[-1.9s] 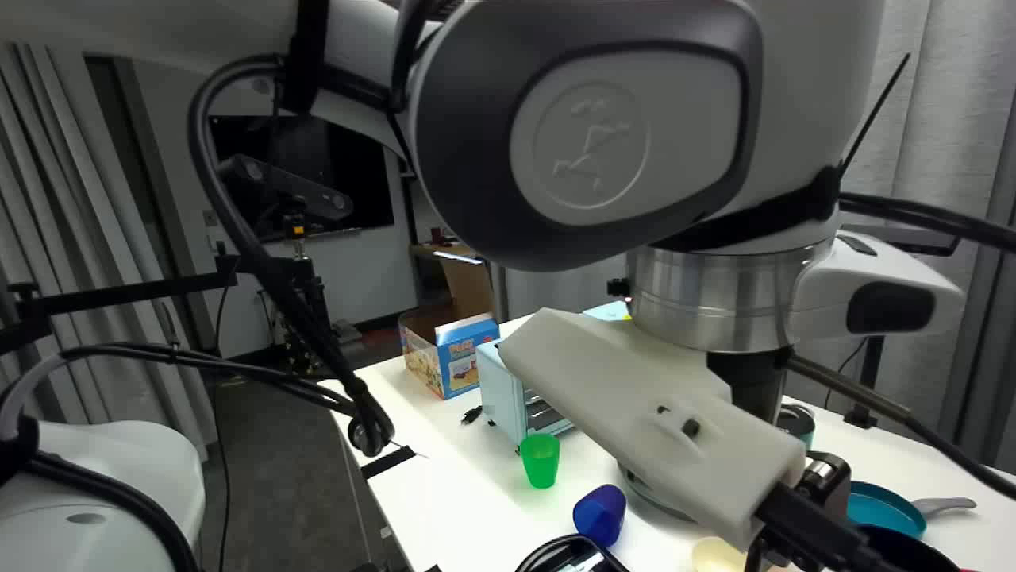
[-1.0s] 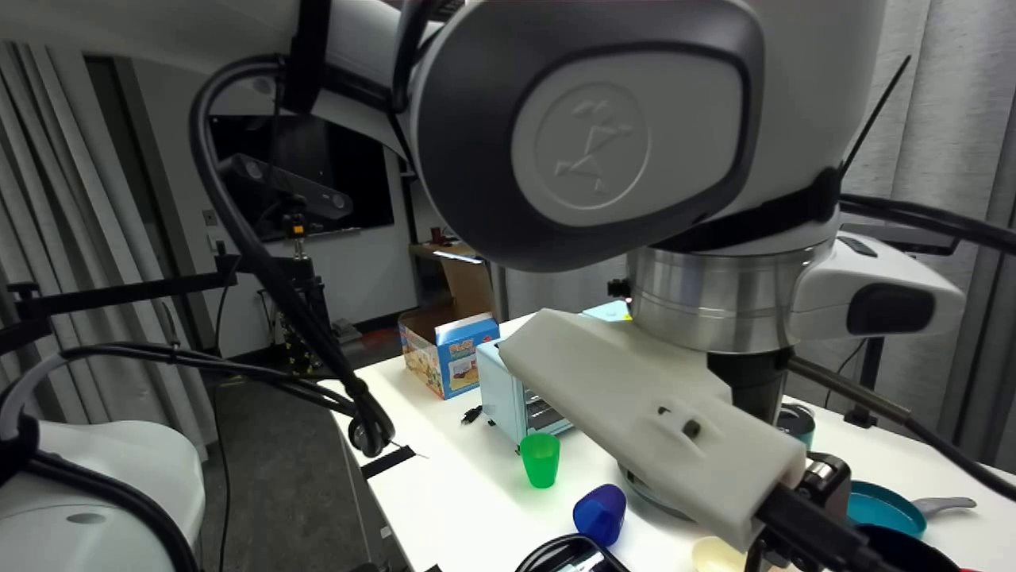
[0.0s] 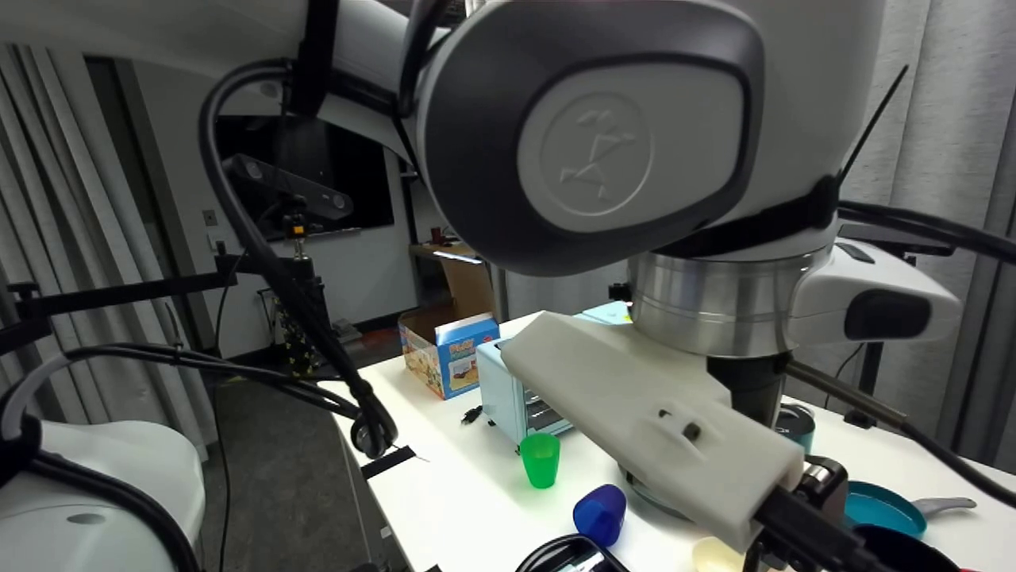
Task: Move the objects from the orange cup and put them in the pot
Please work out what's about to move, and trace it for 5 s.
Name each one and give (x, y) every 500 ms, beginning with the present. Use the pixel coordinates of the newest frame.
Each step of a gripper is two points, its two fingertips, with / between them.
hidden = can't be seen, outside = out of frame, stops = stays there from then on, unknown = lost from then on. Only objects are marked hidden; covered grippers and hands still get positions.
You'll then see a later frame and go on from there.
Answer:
black two-finger gripper: (635, 475)/(743, 512) (680, 510)/(784, 550) (776, 539)/(876, 570) (854, 566)/(955, 570) (845, 567)/(944, 570) (789, 563)/(877, 570) (756, 545)/(834, 567) (745, 520)/(820, 549) (732, 493)/(802, 529) (729, 488)/(799, 524) (725, 488)/(795, 523)

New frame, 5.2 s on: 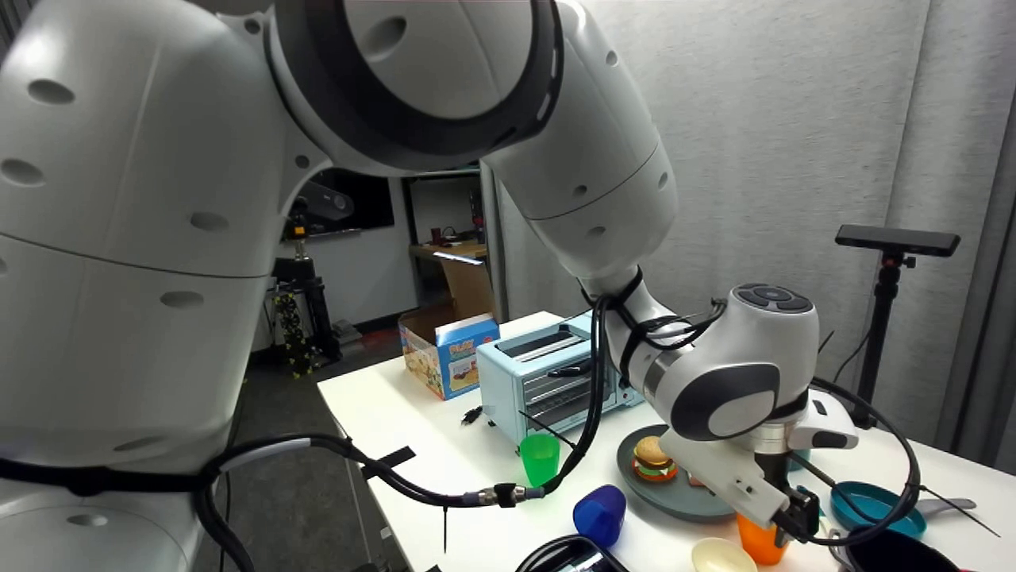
orange cup: (765, 526) (765, 526) (765, 526) (765, 526) (765, 525) (763, 521) (761, 517) (767, 521) (778, 519) (798, 506) (813, 494)
black two-finger gripper: (722, 493)/(792, 527) (722, 502)/(791, 535) (725, 507)/(794, 538) (729, 512)/(797, 541) (733, 511)/(798, 538) (732, 502)/(795, 527) (734, 498)/(791, 521) (743, 507)/(794, 526) (753, 504)/(805, 524) (773, 490)/(827, 509) (787, 478)/(841, 497)

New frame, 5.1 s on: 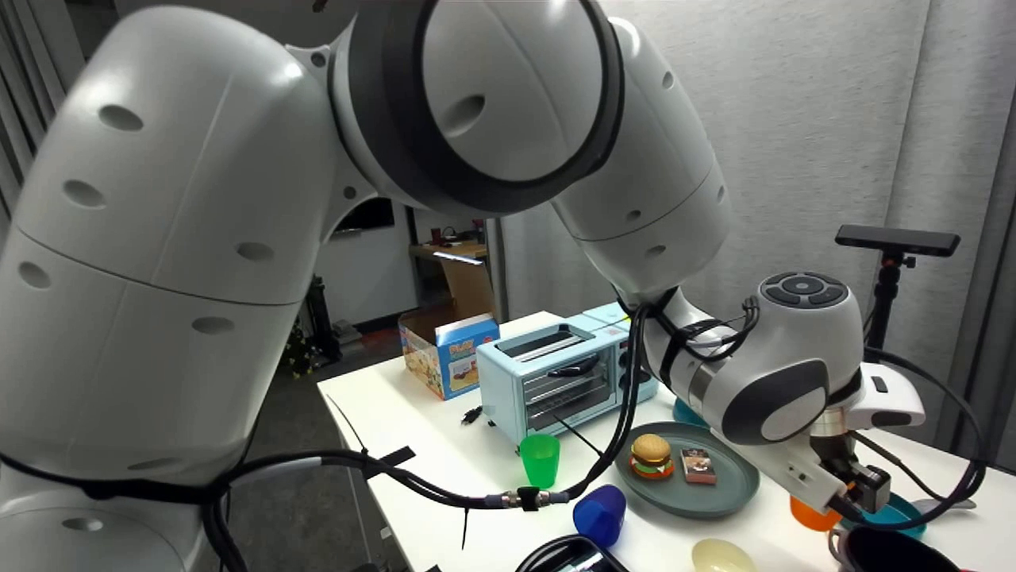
orange cup: (814, 493) (827, 496) (833, 516) (815, 521) (786, 504) (790, 489) (804, 493) (820, 503) (835, 512) (844, 504) (854, 496)
black two-finger gripper: (789, 477)/(843, 496) (801, 480)/(856, 499) (808, 498)/(864, 520) (794, 501)/(848, 526) (770, 481)/(820, 509) (775, 465)/(824, 494) (792, 469)/(838, 500) (811, 477)/(853, 511) (830, 485)/(868, 523) (845, 481)/(878, 521) (859, 477)/(888, 519)

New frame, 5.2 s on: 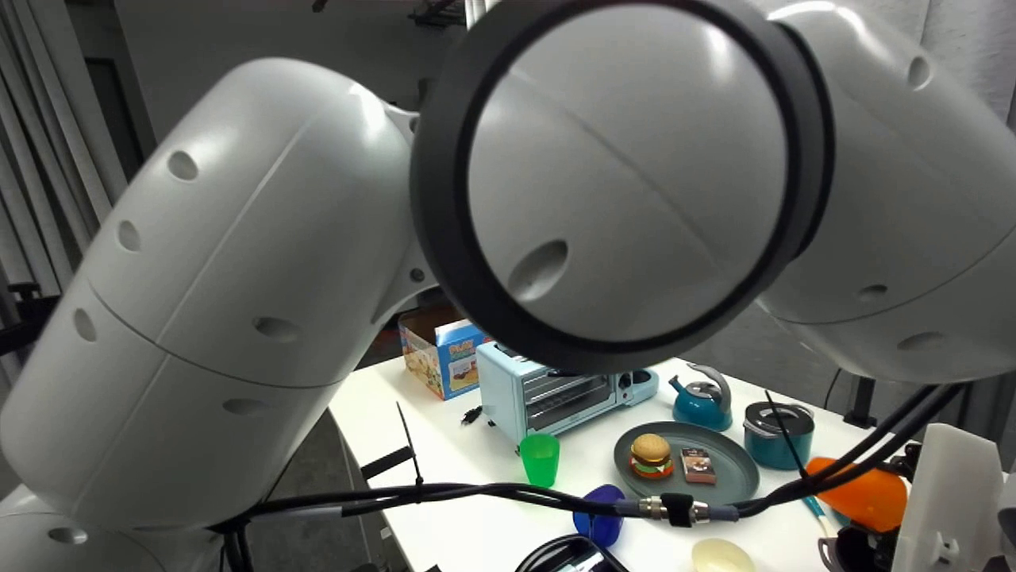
orange cup: (857, 493) (861, 473) (866, 453) (868, 440) (861, 438) (847, 474) (841, 524) (842, 550) (783, 474) (737, 420) (769, 454)
black two-finger gripper: (865, 475)/(892, 518) (870, 457)/(894, 500) (875, 439)/(896, 481) (877, 427)/(896, 468) (871, 425)/(890, 466) (858, 458)/(876, 500) (852, 505)/(870, 548) (851, 530)/(873, 569) (787, 448)/(817, 489) (732, 390)/(772, 432) (750, 426)/(802, 456)

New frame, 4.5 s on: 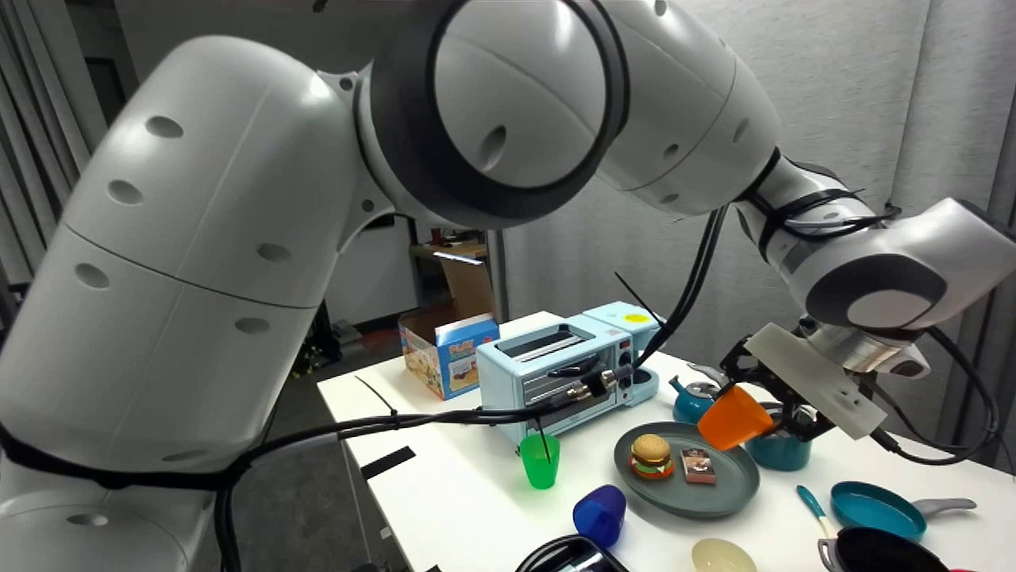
orange cup: (735, 418) (766, 451) (773, 496) (775, 525) (782, 532) stops
black two-finger gripper: (730, 388)/(770, 431) (749, 423)/(800, 454) (749, 470)/(806, 495) (748, 501)/(807, 522) (752, 509)/(814, 528) (747, 508)/(822, 536) (742, 506)/(828, 541) (733, 478)/(813, 511) (730, 438)/(807, 468) (747, 421)/(829, 452) (766, 420)/(852, 453)

